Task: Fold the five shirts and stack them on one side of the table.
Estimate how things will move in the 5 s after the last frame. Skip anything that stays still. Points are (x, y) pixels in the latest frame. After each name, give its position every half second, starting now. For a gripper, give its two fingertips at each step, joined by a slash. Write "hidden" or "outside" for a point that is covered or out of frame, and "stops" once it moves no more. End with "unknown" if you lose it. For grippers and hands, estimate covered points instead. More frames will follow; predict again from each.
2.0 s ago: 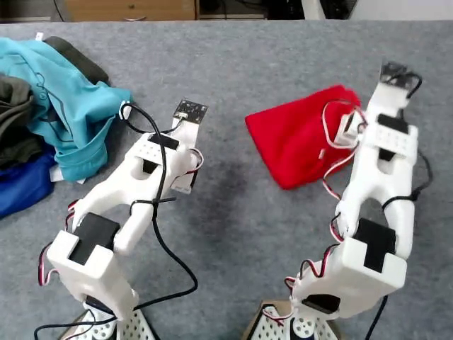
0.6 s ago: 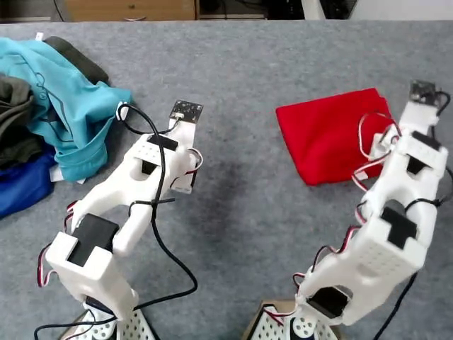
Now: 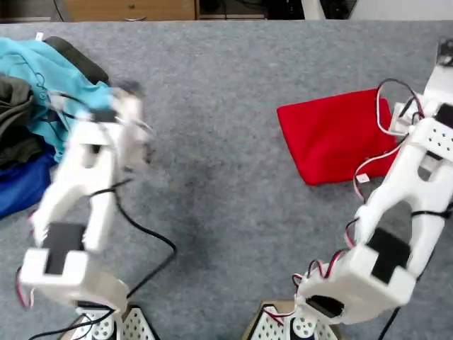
dark olive shirt: (34, 103) (34, 103) (34, 103) (109, 132) (166, 162) (177, 174) (180, 171) (185, 166) (187, 175) (203, 198) (207, 206)
turquoise shirt: (60, 103) (60, 103) (60, 103) (97, 107) (114, 124) (110, 138) (89, 127) (55, 110) (38, 150) (45, 152) (49, 152)
left gripper: (127, 163)/(133, 161) (64, 142)/(69, 139) (1, 122)/(6, 117) (102, 160)/(107, 156) (123, 173)/(137, 166) (71, 159)/(89, 147) (39, 133)/(51, 123) (1, 94)/(4, 90) outside outside (69, 121)/(88, 114)
right gripper: (401, 129)/(420, 135) (368, 132)/(387, 134) (335, 135)/(354, 134) (335, 134)/(353, 133) (324, 135)/(343, 134) (241, 180)/(258, 173) (209, 198)/(221, 189) (236, 178)/(242, 175) (251, 192)/(257, 188) (272, 240)/(278, 235) (297, 246)/(303, 242)

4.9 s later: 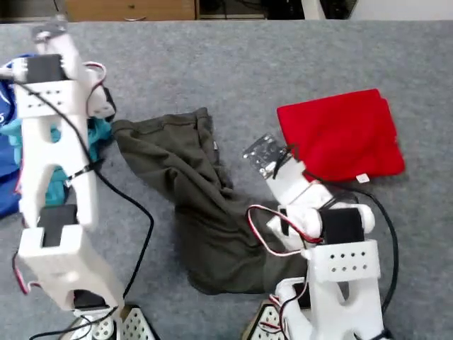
turquoise shirt: (50, 153) (49, 150) (45, 140) (39, 125) (40, 121) stops
left gripper: (74, 119)/(96, 112) (46, 129)/(56, 124) outside outside (1, 107)/(12, 94) (6, 115)/(23, 99) (18, 124)/(34, 110) (38, 130)/(46, 122) (16, 101)/(21, 96) outside (59, 131)/(67, 123)

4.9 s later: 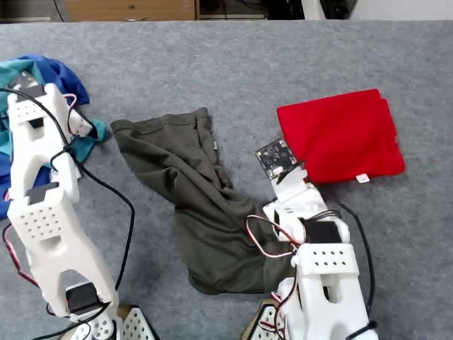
turquoise shirt: (40, 119) (26, 119) (13, 111) (16, 115) (20, 119) stops
left gripper: (68, 138)/(76, 130) (25, 103)/(31, 98) outside outside (177, 122)/(196, 119) (174, 121)/(188, 118) (171, 120)/(179, 117) (171, 122)/(184, 117) (168, 117)/(185, 111) (170, 123)/(186, 119) (176, 125)/(182, 123)

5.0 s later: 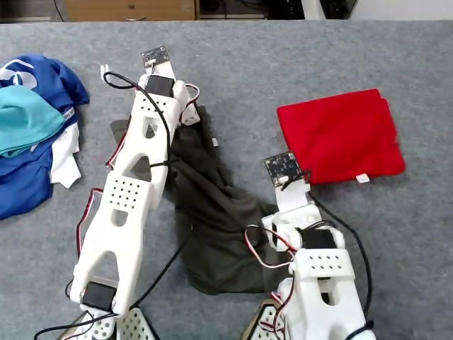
dark olive shirt: (207, 206) (205, 205) (202, 198) (172, 184) (166, 189) (161, 192) stops
left gripper: (176, 125)/(182, 123) (171, 117)/(176, 115) (120, 103)/(126, 100) (37, 101)/(42, 97) (18, 171)/(23, 166) (1, 193)/(6, 188) stops
right gripper: (287, 244)/(293, 242) (287, 244)/(293, 242) (287, 244)/(293, 242) (292, 228)/(307, 224) (273, 178)/(291, 173) (214, 155)/(233, 152) (189, 153)/(206, 152) (190, 152)/(205, 153) (198, 150)/(207, 151) (202, 153)/(209, 153) (201, 156)/(208, 157)

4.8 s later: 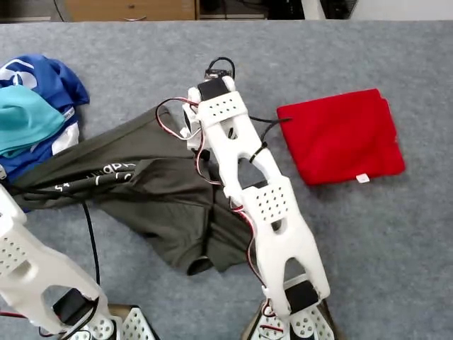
dark olive shirt: (161, 192) (161, 192) (161, 192) (162, 191) (164, 188) (174, 184) (187, 182) (190, 182) stops
left gripper: (0, 191)/(4, 186) (0, 191)/(4, 186) (0, 191)/(4, 186) (0, 191)/(4, 186) (0, 191)/(4, 186) (28, 171)/(33, 166) (86, 145)/(91, 141) (110, 141)/(115, 136) (124, 141)/(129, 137) (126, 140)/(131, 136) (121, 140)/(126, 136)
right gripper: (202, 155)/(210, 156) (199, 158)/(206, 159) (196, 161)/(202, 162) (197, 158)/(204, 158) (206, 144)/(213, 144) (224, 137)/(235, 135) (249, 125)/(265, 123) (248, 125)/(265, 123) (239, 129)/(257, 126) (228, 136)/(246, 133) (222, 145)/(239, 141)

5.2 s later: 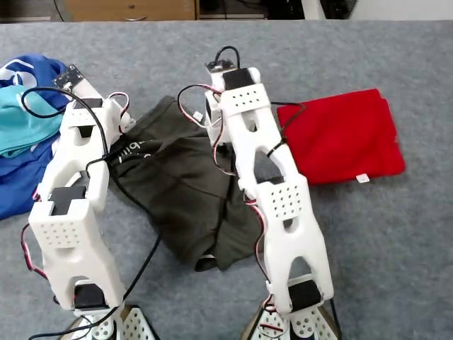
dark olive shirt: (191, 182) (191, 182) (191, 182) (191, 182) (191, 182) (191, 182) (192, 181) (193, 180) (199, 175) (203, 170) (205, 168)
right gripper: (221, 149)/(238, 144) (213, 153)/(229, 148) (214, 151)/(230, 146) (218, 148)/(233, 143) (220, 150)/(232, 145) (222, 152)/(230, 149) (224, 150)/(230, 147) (224, 146)/(231, 144) (252, 135)/(259, 134) (274, 127)/(280, 127) (281, 124)/(287, 124)

